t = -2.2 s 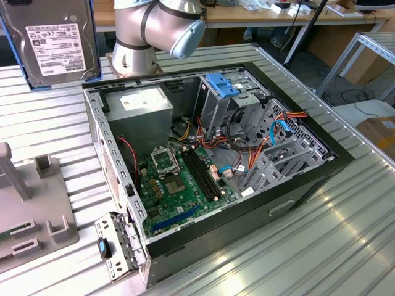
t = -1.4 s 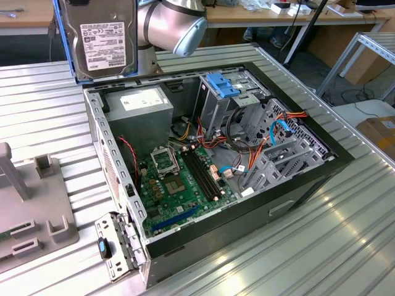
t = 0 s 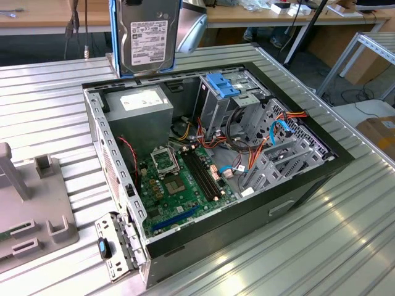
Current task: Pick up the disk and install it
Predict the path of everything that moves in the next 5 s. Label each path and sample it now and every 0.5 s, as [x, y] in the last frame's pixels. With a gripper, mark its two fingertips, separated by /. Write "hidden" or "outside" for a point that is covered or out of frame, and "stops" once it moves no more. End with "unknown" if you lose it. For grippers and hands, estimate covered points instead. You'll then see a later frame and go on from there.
hard disk in blue caddy: [146, 28] [153, 29] [156, 32] [160, 37] [164, 41] [168, 46] [171, 50] [174, 55] [177, 57] [179, 60] [184, 67]
gripper: outside/[137, 4] outside/[140, 4] outside/[144, 9] [141, 5]/[148, 14] [145, 10]/[152, 19] [148, 14]/[156, 24] [152, 18]/[160, 29] [155, 23]/[164, 33] [156, 24]/[165, 34] [159, 28]/[168, 39] [166, 36]/[176, 48]

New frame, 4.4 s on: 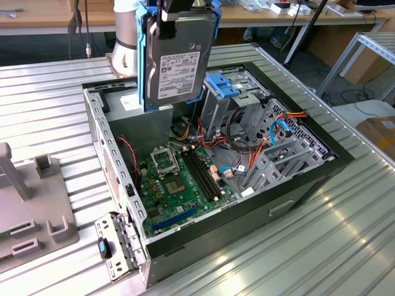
hard disk in blue caddy: [178, 59] [183, 66] [188, 73] [194, 81] [199, 89] [202, 90] [204, 90] [214, 88] [229, 86] [245, 83] [259, 81]
gripper: [158, 26]/[167, 37] [165, 35]/[174, 46] [171, 42]/[181, 54] [174, 46]/[185, 59] [182, 57]/[193, 70] [183, 57]/[193, 71] [182, 57]/[193, 71] [195, 56]/[206, 69] [213, 53]/[225, 66] [233, 51]/[245, 63] [252, 49]/[264, 61]

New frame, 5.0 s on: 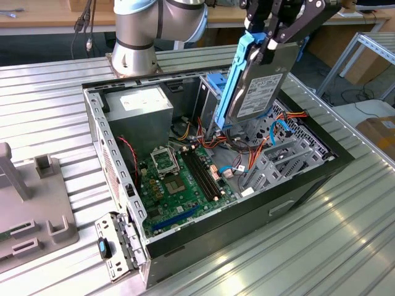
hard disk in blue caddy: [259, 81] [268, 82] [276, 85] [281, 88] [287, 91] [293, 95] [297, 99] [302, 100] [311, 99] [320, 99] [318, 102]
gripper: [252, 49]/[264, 61] [260, 49]/[272, 60] [270, 53]/[282, 64] [277, 56]/[290, 68] [283, 60]/[296, 72] [289, 64]/[303, 77] [294, 68]/[308, 80] [297, 69]/[311, 81] [310, 67]/[324, 79] [323, 68]/[337, 80] [324, 71]/[338, 83]

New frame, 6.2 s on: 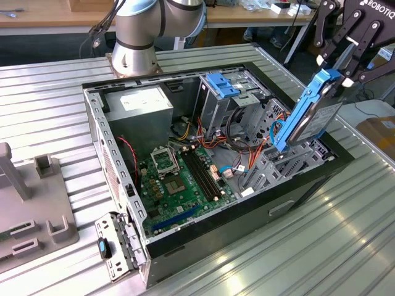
hard disk in blue caddy: [315, 110] [313, 112] [312, 114] [312, 114] [311, 115] [309, 115] [308, 116] [307, 117] [305, 117] [300, 113] [296, 107]
gripper: [318, 81]/[332, 93] [317, 84]/[330, 95] [316, 86]/[328, 98] [316, 86]/[328, 98] [316, 87]/[329, 99] [314, 87]/[326, 99] [313, 89]/[325, 101] [310, 90]/[323, 102] [309, 90]/[321, 102] [303, 88]/[315, 98] [297, 81]/[308, 92]

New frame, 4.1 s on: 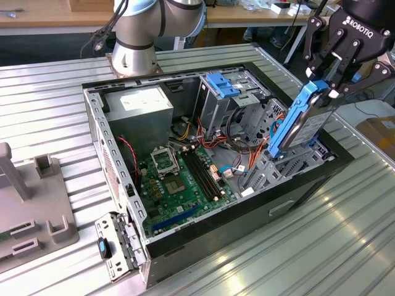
hard disk in blue caddy: [305, 118] [298, 111] [296, 107] [296, 104] [301, 103] [306, 101] [310, 101] [310, 105] [309, 106] [309, 109] [308, 112]
gripper: [308, 91]/[320, 102] [301, 85]/[313, 96] [297, 81]/[308, 91] [300, 75]/[312, 86] [304, 69]/[316, 80] [307, 67]/[319, 78] [314, 72]/[326, 84] [315, 76]/[327, 88] [314, 79]/[326, 90] [314, 81]/[326, 93] [312, 85]/[324, 96]

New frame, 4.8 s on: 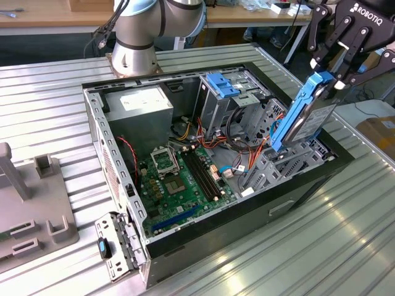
hard disk in blue caddy: [308, 111] [307, 113] [306, 116] [305, 118] [305, 118] [304, 119] [302, 121] [300, 124] [297, 128] [295, 131] [295, 132]
gripper: [312, 84]/[324, 95] [311, 85]/[324, 96] [310, 89]/[322, 101] [309, 92]/[322, 103] [309, 92]/[321, 104] [308, 92]/[320, 104] [306, 95]/[318, 106] [305, 97]/[316, 108] [303, 100]/[315, 111] [299, 107]/[310, 118] [299, 108]/[310, 119]

